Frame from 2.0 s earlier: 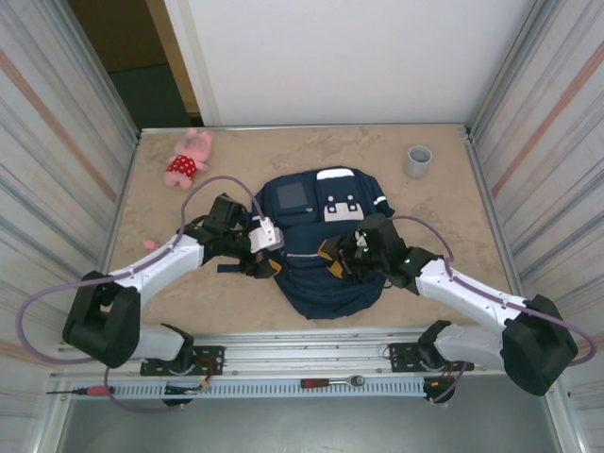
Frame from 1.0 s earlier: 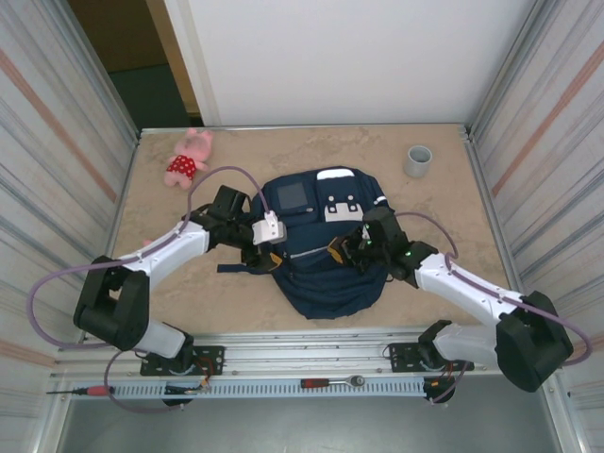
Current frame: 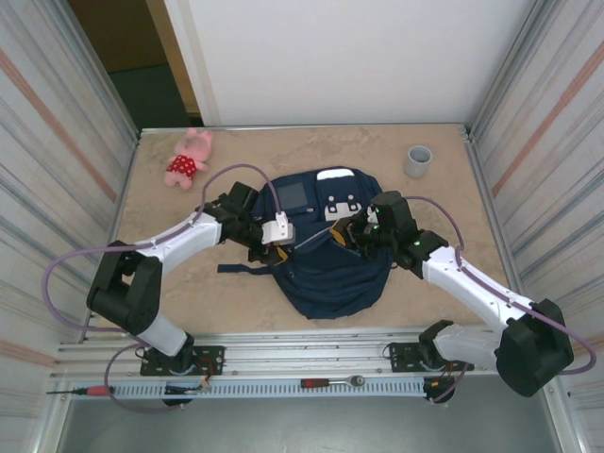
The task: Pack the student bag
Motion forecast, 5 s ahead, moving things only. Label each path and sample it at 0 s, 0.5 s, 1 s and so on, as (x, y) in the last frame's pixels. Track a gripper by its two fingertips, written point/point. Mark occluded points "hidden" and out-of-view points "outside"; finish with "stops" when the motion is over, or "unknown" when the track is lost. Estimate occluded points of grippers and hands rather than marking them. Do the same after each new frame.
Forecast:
left gripper: (288, 257)/(287, 253) (290, 266)/(288, 260) (283, 260)/(281, 255) (291, 260)/(289, 255) (292, 259)/(291, 253) (296, 272)/(294, 266) (298, 275)/(295, 269) (306, 285)/(304, 279) (310, 290)/(308, 284) (314, 281)/(314, 275) (321, 265)/(321, 260)
right gripper: (333, 237)/(329, 230) (333, 237)/(329, 230) (333, 237)/(329, 230) (333, 237)/(329, 230) (333, 237)/(329, 230) (336, 257)/(326, 241) (329, 264)/(321, 253) (319, 258)/(314, 249) (330, 250)/(321, 245) (342, 244)/(333, 242) (344, 246)/(338, 241)

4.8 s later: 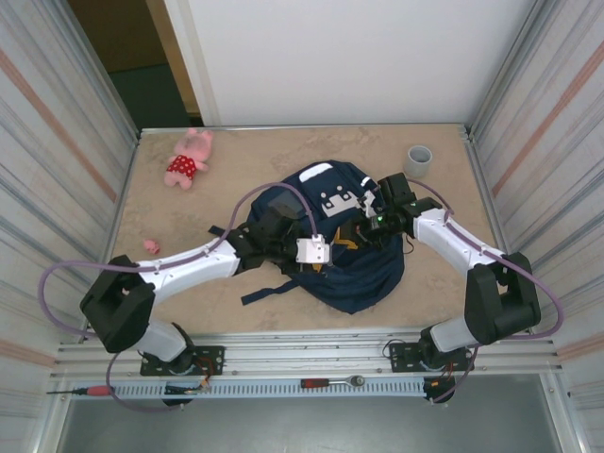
left gripper: (323, 270)/(324, 264) (317, 258)/(316, 253) (316, 255)/(314, 250) (316, 254)/(314, 249) (314, 253)/(313, 248) (300, 253)/(301, 244) (287, 254)/(294, 242) (280, 257)/(292, 242) (273, 259)/(290, 242) (279, 261)/(293, 246) (291, 262)/(297, 253)
right gripper: (342, 244)/(333, 242) (349, 249)/(347, 241) (339, 260)/(337, 250) (328, 269)/(326, 259) (341, 265)/(339, 254) (344, 267)/(341, 256) (335, 271)/(332, 261) (327, 273)/(325, 263) (319, 275)/(317, 265) stops

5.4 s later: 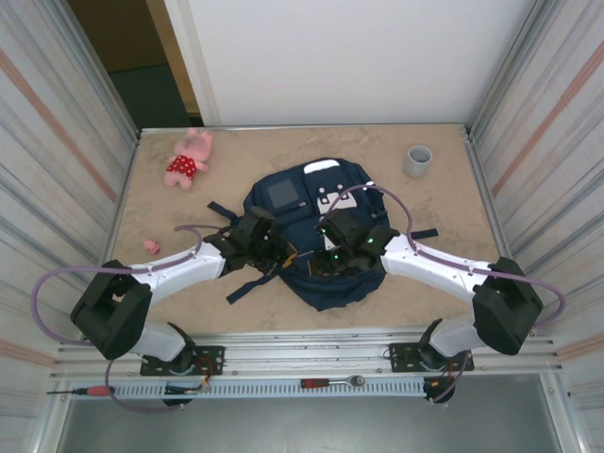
navy blue backpack: (317, 232) (313, 231) (300, 226) (299, 226) (299, 224) (296, 223) (294, 223) (286, 222) (286, 222) (286, 221) (296, 228)
left gripper: (291, 262)/(297, 253) (278, 257)/(285, 247) (252, 234)/(260, 223) (264, 264)/(277, 242) (278, 261)/(286, 245) (273, 254)/(278, 244) (269, 252)/(273, 243) (267, 253)/(272, 244) (258, 242)/(270, 227) (256, 245)/(268, 232) (275, 253)/(282, 244)
right gripper: (311, 273)/(309, 262) (325, 266)/(323, 257) (311, 264)/(310, 254) (306, 263)/(304, 253) (304, 264)/(302, 254) (322, 256)/(321, 247) (336, 245)/(336, 237) (332, 236)/(333, 227) (327, 208)/(328, 197) (316, 221)/(316, 212) (321, 243)/(322, 233)

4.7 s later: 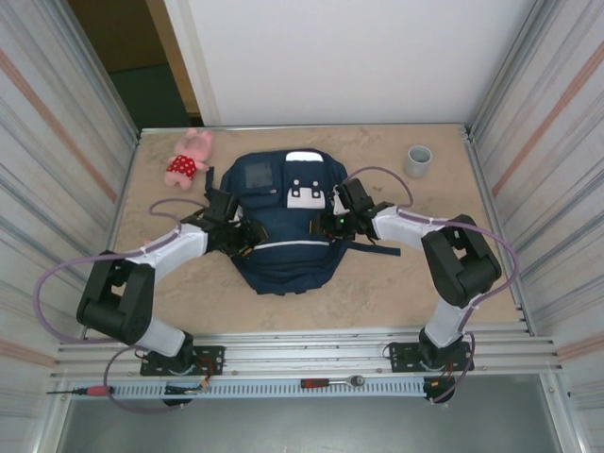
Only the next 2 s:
navy blue backpack: (286, 221) (303, 233) stops
left gripper: (257, 248)/(267, 236) (288, 256)/(292, 249) (235, 216)/(232, 201) (224, 233)/(223, 220) (222, 233)/(222, 221)
right gripper: (311, 231)/(311, 223) (327, 250)/(329, 241) (361, 205)/(364, 193) (385, 226)/(387, 215) (394, 230)/(396, 219)

